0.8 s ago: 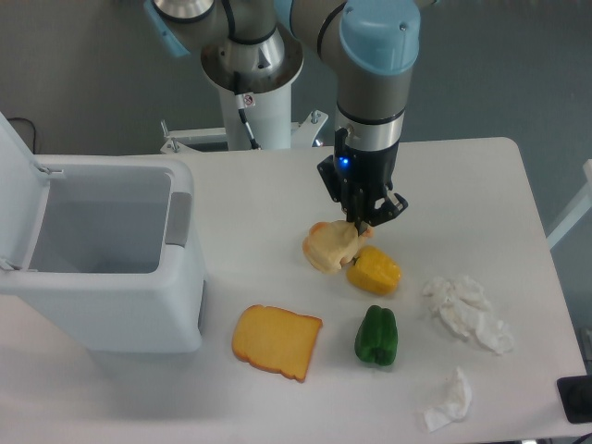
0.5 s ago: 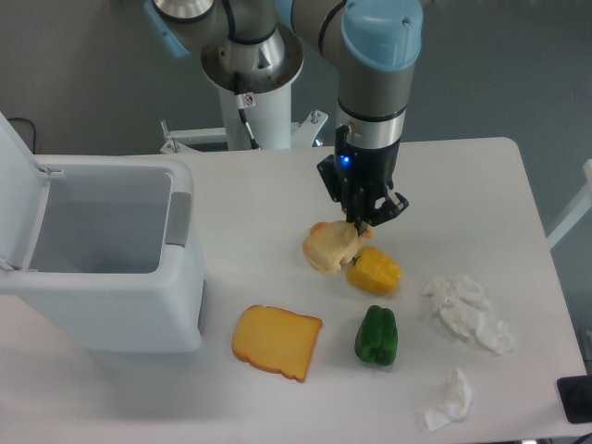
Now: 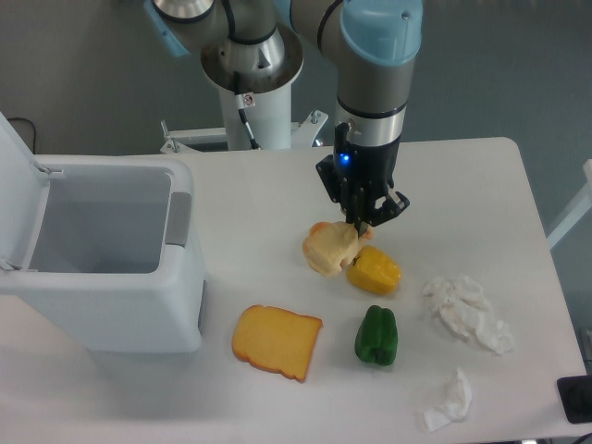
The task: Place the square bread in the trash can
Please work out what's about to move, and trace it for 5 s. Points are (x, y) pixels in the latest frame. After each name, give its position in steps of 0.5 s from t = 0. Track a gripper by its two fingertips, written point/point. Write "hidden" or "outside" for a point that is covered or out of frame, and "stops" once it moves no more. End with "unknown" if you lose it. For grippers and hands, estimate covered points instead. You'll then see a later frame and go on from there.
pale beige bread piece: (332, 248) (318, 247) (289, 231) (216, 205) (132, 188) (92, 181) (77, 178) (70, 170) (71, 172) (81, 180) (95, 188)
gripper: (368, 232)/(358, 225) (356, 234)/(345, 228) (318, 212)/(305, 209) (256, 190)/(239, 187) (167, 178)/(144, 171) (142, 182)/(114, 171) (148, 183)/(104, 165) (159, 183)/(96, 156) (163, 187)/(99, 160) (170, 191)/(107, 165) (185, 194)/(123, 171)

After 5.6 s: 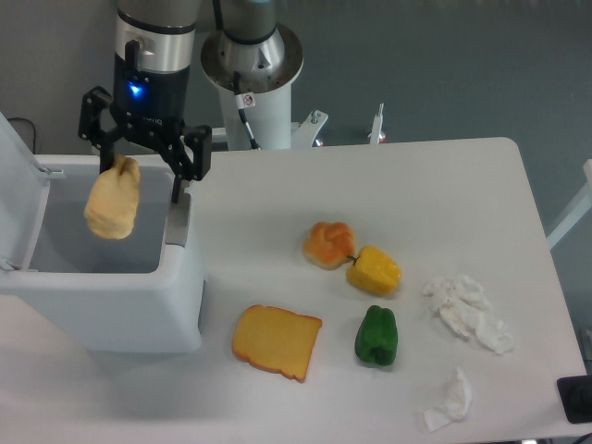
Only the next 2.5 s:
gripper: (188, 201)/(127, 179) (192, 204)/(130, 183) (194, 202)/(130, 182) (255, 203)/(190, 187) (318, 216)/(262, 196) (356, 209)/(309, 183)

